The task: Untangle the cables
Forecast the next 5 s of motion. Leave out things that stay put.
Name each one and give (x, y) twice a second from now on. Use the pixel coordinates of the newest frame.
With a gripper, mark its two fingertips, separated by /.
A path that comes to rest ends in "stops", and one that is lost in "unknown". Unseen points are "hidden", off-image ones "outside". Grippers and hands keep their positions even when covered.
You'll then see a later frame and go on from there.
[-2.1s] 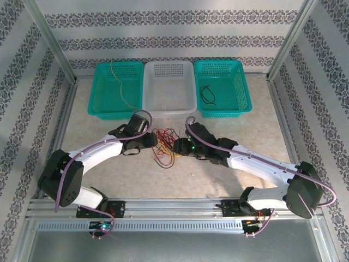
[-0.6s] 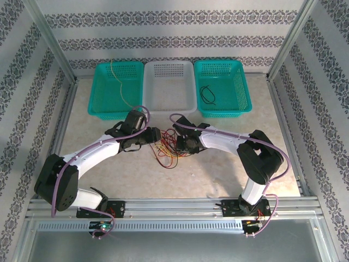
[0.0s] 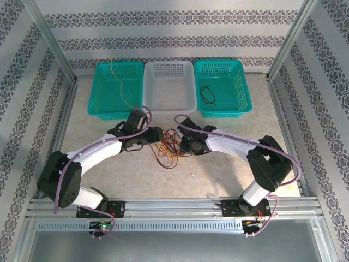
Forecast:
red cable: (168, 144) (170, 145) (180, 144) (196, 132) (211, 111) (219, 95) (208, 102) (198, 107) (190, 109) (184, 101) (181, 96)
yellow cable: (166, 151) (167, 153) (170, 159) (176, 162) (192, 159) (208, 155) (201, 158) (197, 161) (199, 163) (201, 151) (196, 148)
black cable: (173, 149) (174, 150) (180, 157) (178, 157) (185, 149) (197, 143) (192, 146) (188, 148) (189, 151) (189, 145) (187, 149)
red cable: (170, 146) (171, 147) (177, 154) (180, 156) (191, 149) (205, 144) (197, 146) (193, 149) (192, 152) (188, 146) (187, 147)
black cable: (170, 152) (171, 153) (176, 160) (176, 161) (188, 152) (204, 145) (195, 148) (191, 152) (191, 155) (187, 148) (186, 152)
robot's left gripper: (155, 137)/(162, 135) (157, 138)/(165, 136) (172, 139)/(181, 139) (172, 150)/(179, 149) (171, 149)/(178, 148) (172, 134)/(182, 135) (185, 94)/(195, 107) (199, 107)/(200, 109) (199, 112)/(199, 112) (194, 99)/(194, 99) (194, 97)/(194, 97)
robot's right gripper: (184, 149)/(191, 150) (186, 151)/(186, 151) (193, 135)/(194, 135) (215, 107)/(215, 107) (232, 86)/(233, 86) (238, 66)/(238, 66) (221, 68)/(221, 67) (214, 69)/(214, 69) (209, 71)/(217, 71) (198, 135)/(207, 137) (195, 131)/(199, 133)

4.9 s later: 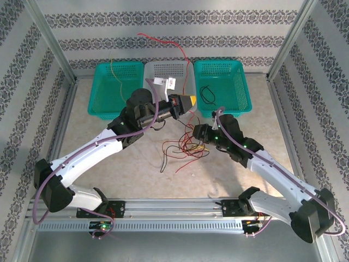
red cable: (184, 101) (172, 78) (164, 73) (158, 69) (163, 71) (163, 68) (158, 61) (169, 58) (172, 72) (166, 65) (165, 65)
yellow cable: (200, 147) (183, 149) (177, 139) (174, 127) (176, 141) (174, 131) (182, 148) (194, 153) (202, 142) stops
black cable: (187, 147) (190, 155) (194, 161) (194, 163) (193, 163) (193, 163) (193, 163) (195, 166) stops
black cable: (184, 151) (190, 157) (193, 163) stops
robot's left gripper: (195, 97)/(195, 98) (184, 72)/(184, 72) (156, 48)/(156, 48) (146, 39)/(146, 39) (154, 43)/(154, 43) (154, 42)/(154, 42) (147, 29)/(147, 29) (148, 24)/(148, 24) (164, 50)/(164, 50) (161, 56)/(161, 56) (155, 45)/(155, 45)
robot's right gripper: (194, 129)/(202, 132) (202, 147)/(202, 147) (204, 153)/(205, 153) (203, 140)/(211, 142) (181, 130)/(192, 129) (178, 133)/(185, 132) (190, 143)/(191, 143) (203, 152)/(203, 152) (209, 142)/(209, 142) stops

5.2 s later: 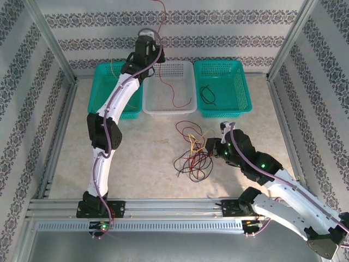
red cable: (165, 65) (174, 70) (177, 75) stops
yellow cable: (198, 142) (197, 141) (194, 128) (187, 123) (176, 126) (165, 130) (163, 132) (174, 129) (167, 112) (121, 85) (120, 78)
robot's left gripper: (158, 49)/(158, 49) (162, 77)/(172, 77) (151, 62)/(170, 61) (162, 103)/(169, 109) (159, 112)/(164, 123) (155, 117)/(161, 134) (157, 127)/(159, 131) (146, 120)/(146, 120) (149, 126)/(149, 126) (111, 81)/(111, 81) (99, 72)/(99, 72)
robot's right gripper: (206, 141)/(207, 141) (204, 141)/(204, 141) (204, 126)/(204, 126) (188, 121)/(188, 121) (178, 122)/(178, 122) (170, 128)/(171, 128) (172, 128)/(172, 128) (201, 120)/(201, 120) (213, 115)/(213, 116) (208, 115)/(211, 121) (207, 124)/(211, 128)

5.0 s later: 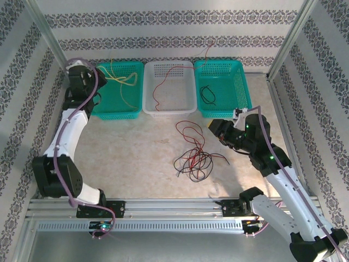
yellow cable: (120, 78) (119, 97) stops
black cable: (197, 165) (197, 165) (197, 165) (197, 165) (197, 165) (193, 158) (187, 139) (184, 122) (200, 115) (210, 88) (221, 61)
red cable: (194, 144) (194, 144) (194, 144) (194, 144) (194, 144) (190, 144) (187, 145) stops
black cable: (193, 166) (193, 166) (193, 166) (193, 166) (193, 166) (190, 161) (183, 159) (177, 157) stops
robot's left gripper: (99, 72)/(99, 72) (98, 91)/(108, 85) (110, 90)/(112, 88) (140, 121)/(141, 120) (152, 126)/(155, 125) (155, 127)/(161, 126) (175, 135)/(181, 136) (163, 153)/(168, 153) (148, 147)/(158, 149) (154, 138)/(163, 140) (157, 141)/(166, 142)
robot's right gripper: (207, 124)/(211, 128) (207, 125)/(211, 129) (201, 139)/(209, 142) (200, 144)/(210, 145) (206, 160)/(213, 161) (196, 151)/(196, 151) (181, 128)/(181, 128) (203, 108)/(203, 108) (226, 98)/(226, 99) (231, 84)/(231, 84) (242, 40)/(242, 40)

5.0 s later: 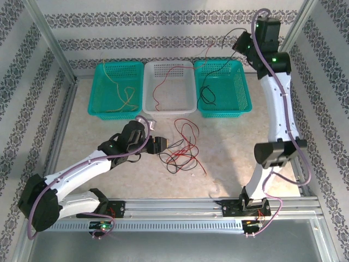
black cable: (221, 61) (217, 78) (214, 95) (212, 102) (211, 102) (211, 102) (211, 102) (211, 102) (212, 103) (214, 102) (217, 102)
robot's left gripper: (157, 141)/(166, 142) (163, 137)/(172, 139) (162, 140)/(172, 141) (161, 139)/(171, 141) (162, 142)/(172, 143) (160, 141)/(170, 143) (159, 140)/(170, 142) (159, 140)/(169, 142) (159, 140)/(170, 142) (163, 141)/(173, 143) (170, 141)/(180, 143)
robot's right gripper: (242, 41)/(242, 41) (241, 43)/(241, 43) (229, 64)/(238, 69) (213, 94)/(224, 98) (214, 94)/(220, 97) (212, 99)/(217, 101) (214, 101)/(219, 103) (214, 100)/(219, 103) (214, 104)/(215, 104) (213, 81)/(218, 84) (213, 84)/(221, 87)

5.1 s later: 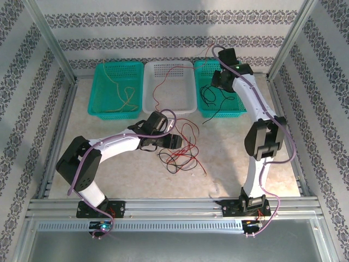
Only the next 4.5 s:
black cable: (217, 102) (216, 102) (215, 100) (220, 89) (218, 94) (220, 93) stops
red cable: (186, 146) (186, 146) (186, 146) (186, 146) (186, 146) (186, 146) (184, 144) (175, 143) (170, 136) (165, 125)
black cable: (177, 157) (177, 157) (177, 157) (177, 157) (177, 157) (177, 157) (177, 161) (179, 171) (181, 170) (180, 166)
robot's left gripper: (171, 142)/(181, 143) (172, 145)/(181, 146) (173, 144)/(180, 146) (173, 136)/(182, 138) (190, 130)/(199, 131) (189, 133)/(192, 133) (187, 124)/(187, 124) (183, 114)/(183, 114) (174, 89)/(174, 89) (157, 63)/(157, 63)
robot's right gripper: (217, 84)/(224, 86) (218, 100)/(224, 101) (219, 102)/(219, 102) (226, 67)/(226, 67) (220, 94)/(228, 97) (226, 102)/(236, 105) (209, 117)/(218, 120) (183, 116)/(193, 117) (178, 139)/(187, 141) (182, 146)/(190, 149)

